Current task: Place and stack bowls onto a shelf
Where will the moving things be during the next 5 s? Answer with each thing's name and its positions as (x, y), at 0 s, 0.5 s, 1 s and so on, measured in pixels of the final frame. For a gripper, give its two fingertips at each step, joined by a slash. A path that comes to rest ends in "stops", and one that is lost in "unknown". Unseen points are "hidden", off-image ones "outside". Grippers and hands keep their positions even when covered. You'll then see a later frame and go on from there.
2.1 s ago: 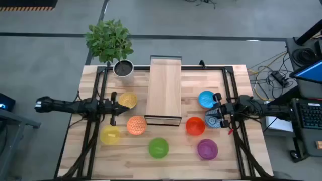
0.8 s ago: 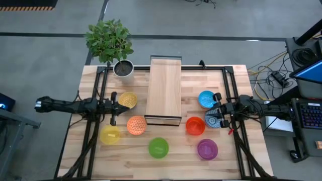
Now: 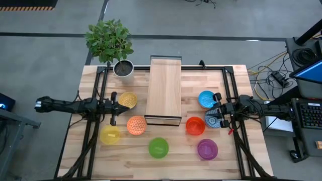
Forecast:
robot's left gripper: (130, 109)/(130, 109) (129, 108)/(129, 108) (123, 114)/(123, 114) (123, 113)/(123, 113) (120, 108)/(120, 108) (131, 92)/(131, 92) (133, 97)/(133, 97) (131, 91)/(131, 91) (130, 91)/(130, 91) (127, 92)/(127, 92) (126, 91)/(126, 91)
robot's right gripper: (204, 116)/(204, 114) (204, 113)/(203, 111) (206, 106)/(205, 104) (198, 99)/(197, 97) (204, 92)/(205, 90) (206, 93)/(208, 91) (211, 99)/(212, 98) (203, 98)/(204, 97) (195, 96)/(198, 95) (198, 101)/(204, 98) (197, 103)/(202, 100)

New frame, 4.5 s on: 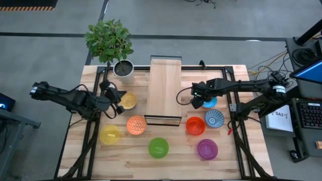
light blue patterned bowl: (207, 100) (207, 100) (207, 100) (207, 100) (207, 88) (206, 78) hidden (168, 68) stops
robot's right gripper: (198, 101)/(204, 98) (197, 103)/(202, 100) (195, 104)/(200, 102) (198, 103)/(199, 102) (195, 95)/(195, 95) (185, 80)/(185, 80) (167, 80)/(167, 80) (162, 77)/(162, 77) (162, 76)/(163, 76) (162, 77)/(163, 75) (163, 75)/(165, 71)

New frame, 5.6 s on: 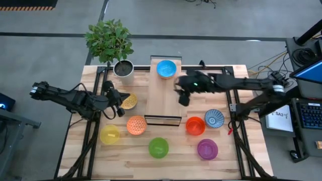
yellow plastic bowl: (110, 135) (110, 135) (110, 135) (110, 135) (110, 135) (110, 135) (110, 135) hidden hidden (135, 122) (155, 103)
robot's left gripper: (130, 94)/(130, 94) (135, 104)/(135, 104) (135, 113)/(135, 113) (135, 120)/(135, 120) (120, 132)/(120, 132) (115, 138)/(115, 143) (114, 137)/(115, 142) (116, 142)/(116, 142) (116, 142)/(116, 142) (136, 131)/(136, 131) (153, 114)/(153, 114)
robot's right gripper: (175, 90)/(176, 85) (187, 98)/(187, 94) (187, 101)/(188, 97) (188, 102)/(189, 98) (188, 102)/(189, 98) (188, 102)/(189, 98) (188, 103)/(189, 99) (188, 103)/(189, 99) (188, 105)/(189, 101) (188, 106)/(189, 102) (193, 106)/(193, 102)

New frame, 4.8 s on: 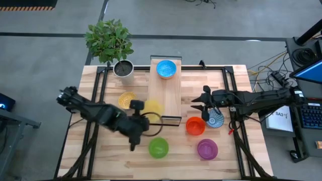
yellow plastic bowl: (151, 111) (161, 92) (164, 90) (164, 94) stops
navy and white striped bowl: (214, 119) (214, 119) (214, 119) (214, 119) (214, 119) (214, 119) (214, 119) (214, 119) (214, 119) (215, 117) (212, 103)
robot's left gripper: (149, 121)/(149, 121) (159, 102)/(159, 102) (163, 99)/(163, 99) (163, 100)/(163, 102) (162, 100)/(161, 106) (156, 97)/(156, 102) (150, 94)/(151, 99) (148, 96)/(148, 102) stops
robot's right gripper: (191, 106)/(191, 102) (193, 106)/(193, 102) (193, 107)/(193, 103) (193, 107)/(194, 103) (193, 106)/(193, 103) (190, 104)/(191, 101) (194, 106)/(197, 104) (204, 115)/(208, 114) (203, 115)/(208, 114) (204, 116)/(207, 115) (206, 115)/(206, 115)

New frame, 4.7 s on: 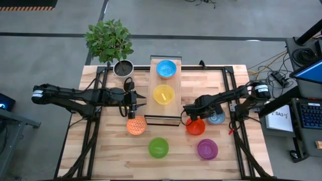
navy and white striped bowl: (215, 116) (210, 95) (204, 73) (179, 60) (170, 63) (169, 65) (168, 66) stops
robot's left gripper: (146, 98)/(146, 103) (146, 98)/(146, 103) (146, 96)/(146, 101) (146, 96)/(146, 101) (145, 95)/(145, 100) (144, 95)/(145, 100) (144, 95)/(145, 100) (144, 95)/(145, 100) (144, 95)/(145, 100) (144, 95)/(145, 100) (140, 95)/(141, 99)
robot's right gripper: (205, 116)/(206, 116) (208, 108)/(208, 108) (197, 82)/(198, 82) (176, 72)/(176, 72) (171, 73)/(171, 72) (171, 74)/(171, 74) (170, 74)/(170, 74) (169, 75)/(168, 71) (162, 73)/(162, 71) (155, 71)/(155, 71) (158, 77)/(158, 77)

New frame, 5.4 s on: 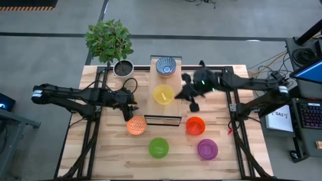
yellow patterned ceramic bowl: (128, 101) (128, 101) (128, 101) (128, 101) (127, 101) (127, 101) (127, 100) (126, 100) (132, 102) (135, 103) (139, 103)
robot's left gripper: (137, 104)/(138, 108) (128, 109)/(129, 113) (128, 105)/(128, 110) (128, 106)/(129, 111) (129, 108)/(129, 111) (128, 109)/(128, 109) (128, 107)/(128, 107) (128, 109)/(128, 109) (133, 111)/(133, 111) (135, 114)/(135, 114) (139, 114)/(139, 114)
robot's right gripper: (175, 98)/(175, 98) (185, 116)/(185, 116) stops

